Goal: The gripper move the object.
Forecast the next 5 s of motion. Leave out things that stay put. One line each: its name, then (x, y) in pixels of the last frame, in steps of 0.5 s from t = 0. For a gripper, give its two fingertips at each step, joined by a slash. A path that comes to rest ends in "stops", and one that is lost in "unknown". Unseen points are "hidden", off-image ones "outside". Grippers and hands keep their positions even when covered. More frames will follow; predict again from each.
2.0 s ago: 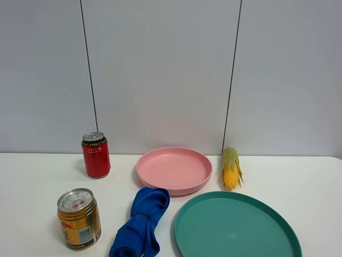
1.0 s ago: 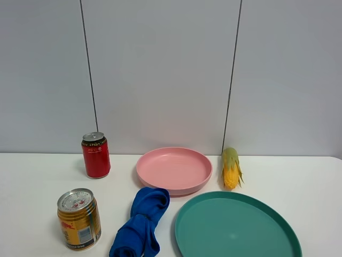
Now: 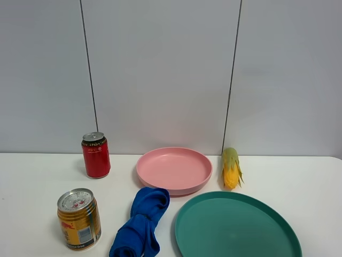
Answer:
yellow corn cob with green husk: (231, 168) (231, 168) (231, 168) (231, 168) (231, 168) (232, 168) (234, 164) (237, 143) (240, 122) (215, 100) (143, 113)
black robot gripper: outside (299, 107)/(341, 114) (250, 139)/(290, 144) (230, 147)/(266, 153) (224, 159)/(259, 165) (222, 163)/(254, 169) (223, 163)/(254, 166) (226, 146)/(252, 145) (228, 128)/(249, 125) (206, 109)/(221, 104) (141, 126)/(150, 118)

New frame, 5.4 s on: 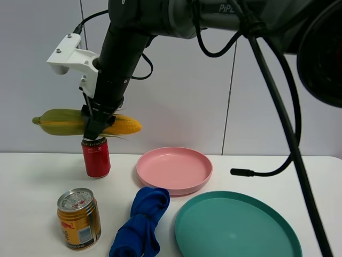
yellow corn cob with green husk: (85, 123) (76, 139) (75, 168) (72, 167) (69, 167) (62, 155) (63, 158) (65, 163) (68, 166) (71, 168) (74, 171)
black robot gripper: (89, 139)/(93, 129) (83, 156)/(88, 145) (82, 188)/(87, 175) (76, 188)/(82, 176) (70, 188)/(77, 176) (54, 172)/(67, 163) (54, 176)/(68, 167) (51, 180)/(68, 171) (55, 183)/(71, 173) (61, 187)/(75, 176) (64, 188)/(79, 178)

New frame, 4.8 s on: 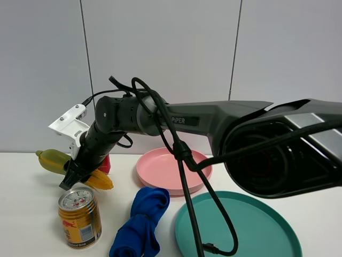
yellow corn cob with green husk: (73, 169) (75, 178) (76, 182) stops
black robot gripper: (64, 188)/(78, 177) (65, 188)/(81, 181) (62, 150)/(79, 145) (83, 74)/(102, 62) (106, 24)/(127, 4) (206, 15)/(246, 0) (221, 52)/(259, 32) outside outside outside outside

